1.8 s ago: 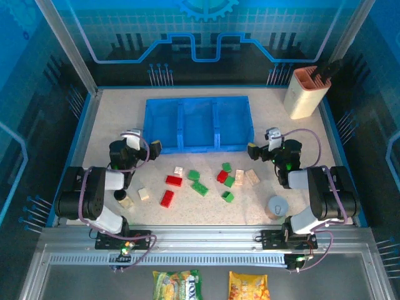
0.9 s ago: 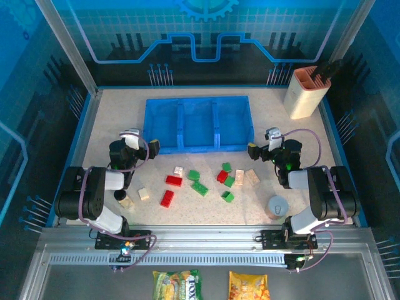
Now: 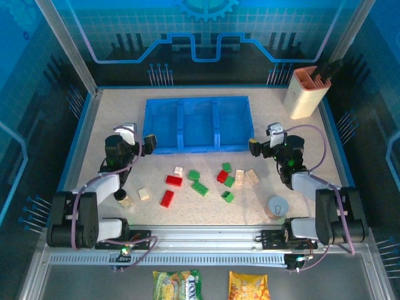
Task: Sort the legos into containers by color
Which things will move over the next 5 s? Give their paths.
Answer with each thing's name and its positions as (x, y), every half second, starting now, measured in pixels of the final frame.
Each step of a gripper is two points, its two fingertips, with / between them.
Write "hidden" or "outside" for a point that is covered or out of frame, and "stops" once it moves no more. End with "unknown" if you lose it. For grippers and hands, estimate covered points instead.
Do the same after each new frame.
small red lego brick: (223, 176) (223, 176) (223, 176) (223, 176) (223, 176) (223, 176) (223, 176) (222, 176) (223, 174) (224, 171) (231, 147)
robot's left gripper: (132, 134)/(152, 135) (127, 134)/(147, 129) (128, 132)/(149, 128) (128, 142)/(150, 139) stops
robot's right gripper: (252, 139)/(271, 132) (244, 146)/(263, 141) (242, 160)/(257, 159) (226, 170)/(238, 172) (218, 173)/(231, 176) (215, 173)/(226, 177) (217, 173)/(228, 176) (216, 174)/(227, 178) (218, 175)/(224, 177) (219, 172)/(225, 172) (230, 145)/(236, 145)

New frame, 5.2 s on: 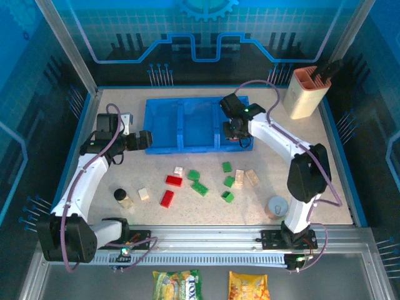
small red lego brick: (234, 136) (232, 128) (232, 128) (232, 127) (231, 127) hidden hidden (231, 127) stops
robot's left gripper: (127, 140)/(148, 138) (127, 140)/(148, 138) (127, 139)/(148, 138) (127, 139)/(148, 138) (127, 141)/(148, 138) (152, 150)/(170, 150) (182, 166)/(197, 169) (190, 172)/(204, 178) (187, 169)/(201, 175) (188, 173)/(200, 178) (189, 175)/(198, 178)
robot's right gripper: (231, 135)/(238, 135) (230, 128)/(236, 127) (228, 128)/(235, 127) (227, 126)/(235, 126) (228, 121)/(238, 121) (234, 132)/(245, 132) (242, 141)/(253, 140) (245, 143)/(256, 143) stops

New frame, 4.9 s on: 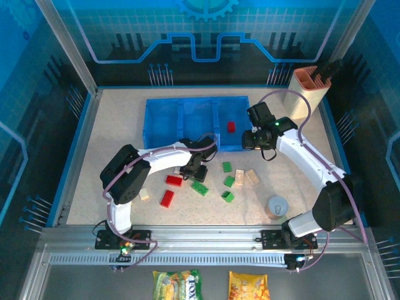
small green lego brick: (194, 176) (193, 174) hidden hidden (198, 130) stops
robot's left gripper: (189, 175)/(199, 178) (189, 173)/(198, 176) (195, 146)/(204, 148) (194, 131)/(203, 130) (193, 131)/(201, 130) (193, 130)/(202, 130) (192, 130)/(202, 130) (192, 130)/(202, 130) (190, 119)/(201, 119) (179, 134)/(191, 133) (172, 139)/(184, 139)
robot's right gripper: (247, 143)/(258, 144) (249, 144)/(260, 144) (251, 143)/(262, 144) (252, 143)/(263, 143) (252, 144)/(263, 144) (252, 145)/(263, 145) (252, 145)/(264, 145) (252, 145)/(264, 145) (252, 153)/(264, 154) (250, 170)/(261, 170) (247, 176)/(259, 176)

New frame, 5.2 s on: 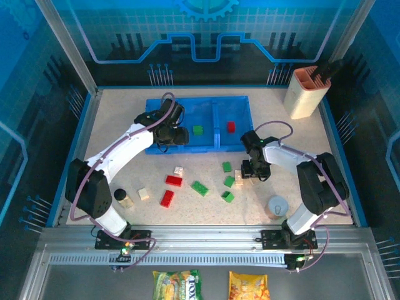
long beige lego brick: (252, 177) (254, 176) (253, 172) (218, 155) (178, 147) (162, 142) (162, 139) (163, 137) (164, 136) stops
robot's left gripper: (172, 140)/(184, 139) (171, 139)/(183, 139) (160, 135)/(172, 133) (133, 142)/(144, 138) (130, 144)/(141, 139) (130, 142)/(141, 138) (130, 142)/(141, 138) (130, 142)/(141, 138) (131, 142)/(142, 138) (133, 146)/(143, 141) (149, 153)/(161, 151)
robot's right gripper: (247, 177)/(258, 176) (249, 176)/(257, 176) (249, 171)/(257, 171) (216, 151)/(224, 150) (171, 144)/(178, 143) (156, 136)/(163, 135) (159, 133)/(165, 132) (159, 133)/(169, 132) (158, 128)/(168, 126) (168, 130)/(179, 128) (200, 139)/(211, 138)

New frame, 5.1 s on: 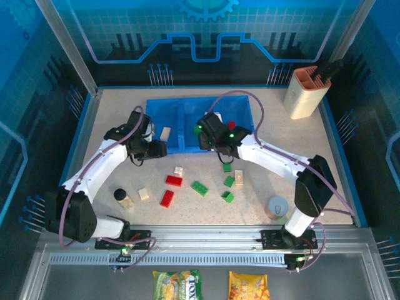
long red lego brick: (174, 181) (174, 181) (174, 181) (174, 181) (175, 178) hidden hidden hidden (195, 176) (204, 169) (213, 162)
robot's left gripper: (151, 155)/(163, 153) (162, 168)/(180, 169) (164, 177)/(183, 181) (166, 180)/(182, 184) (168, 180)/(181, 183) (180, 168)/(191, 175) (190, 170)/(195, 183) (190, 170)/(194, 185) stops
robot's right gripper: (203, 140)/(214, 139) (220, 149)/(231, 148) (223, 149)/(234, 148) (223, 149)/(235, 149) (224, 150)/(235, 149) (220, 156)/(231, 156) (208, 160)/(217, 162) (190, 171)/(200, 173) (186, 177)/(194, 178) (187, 177)/(193, 178) (198, 170)/(203, 171)

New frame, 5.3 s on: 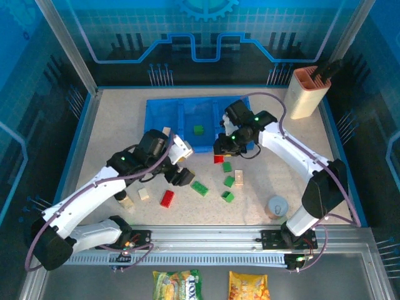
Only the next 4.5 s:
long red lego brick: (219, 157) (226, 146) (233, 135) stops
robot's left gripper: (183, 160)/(193, 175) (164, 152)/(179, 158) (163, 155)/(178, 160) (163, 155)/(178, 160) (163, 155)/(178, 160) (163, 158)/(178, 163) (166, 162)/(181, 166) (185, 173)/(200, 181) (192, 179)/(207, 191) (193, 182)/(208, 195)
robot's right gripper: (216, 154)/(221, 155) (229, 136)/(235, 135) (232, 131)/(237, 131) (232, 135)/(236, 135) (230, 135)/(237, 135) (231, 131)/(238, 131) (236, 134)/(244, 134) (247, 138)/(255, 138) (253, 138)/(261, 139) (253, 138)/(261, 139)

